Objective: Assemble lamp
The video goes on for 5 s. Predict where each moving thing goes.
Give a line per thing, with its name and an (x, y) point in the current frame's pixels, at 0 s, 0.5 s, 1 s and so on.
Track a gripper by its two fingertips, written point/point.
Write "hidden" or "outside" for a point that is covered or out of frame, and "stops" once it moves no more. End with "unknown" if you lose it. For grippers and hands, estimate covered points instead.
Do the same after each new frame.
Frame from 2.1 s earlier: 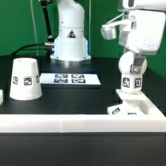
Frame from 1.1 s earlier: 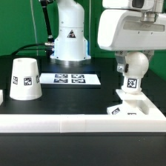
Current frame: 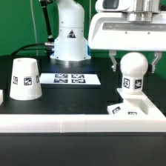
gripper: (120, 71)/(147, 72) (119, 71)/(146, 73) (121, 71)/(142, 73) (126, 70)/(140, 74) (127, 70)/(144, 74) (122, 71)/(151, 72) (120, 72)/(152, 71) (120, 73)/(150, 70) (122, 74)/(145, 70) (134, 74)/(140, 71) (139, 76)/(134, 73)

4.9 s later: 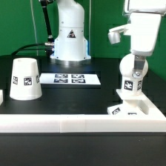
gripper: (138, 76)/(136, 73) (141, 76)/(129, 72) (139, 76)/(129, 73) (134, 76)/(132, 73) (129, 74)/(142, 73) (125, 74)/(144, 74) (120, 73)/(145, 75) (119, 73)/(146, 76) (121, 72)/(145, 76) (124, 72)/(143, 76) (128, 72)/(140, 77)

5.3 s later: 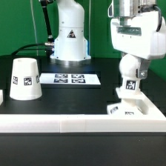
gripper: (129, 71)/(141, 77) (132, 69)/(147, 75) (134, 63)/(153, 68) (126, 64)/(151, 67) (116, 64)/(142, 66) (92, 66)/(120, 67) (72, 66)/(100, 67) (44, 64)/(72, 65) (23, 61)/(51, 63) (21, 58)/(49, 59) (22, 61)/(48, 63)

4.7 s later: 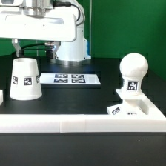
white lamp shade: (26, 79) (25, 79) (25, 79) (28, 77) (43, 69) (56, 57) (73, 43) (94, 35) (116, 27) (126, 33) (128, 48)
gripper: (22, 57)/(49, 59) (22, 64)/(48, 67) (26, 68)/(46, 70) (37, 69)/(38, 69) (47, 67)/(49, 67) (73, 44)/(75, 44) (78, 36)/(80, 36) (98, 23)/(100, 23) (133, 7)/(135, 7) (146, 20)/(149, 19) (153, 41)/(155, 41)

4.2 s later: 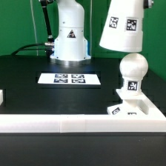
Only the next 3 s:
white lamp base: (129, 107) (128, 107) (127, 107) (126, 107) (122, 107) (112, 107) (110, 107)
white lamp shade: (124, 23) (127, 39) (129, 54) (130, 67) (127, 71) (116, 72) (113, 76)
gripper: (142, 9)/(144, 9) (151, 31)/(153, 30) (150, 47)/(152, 47) (148, 53)/(150, 54) (146, 57)/(149, 57) (129, 54)/(155, 55) (121, 41)/(155, 45)

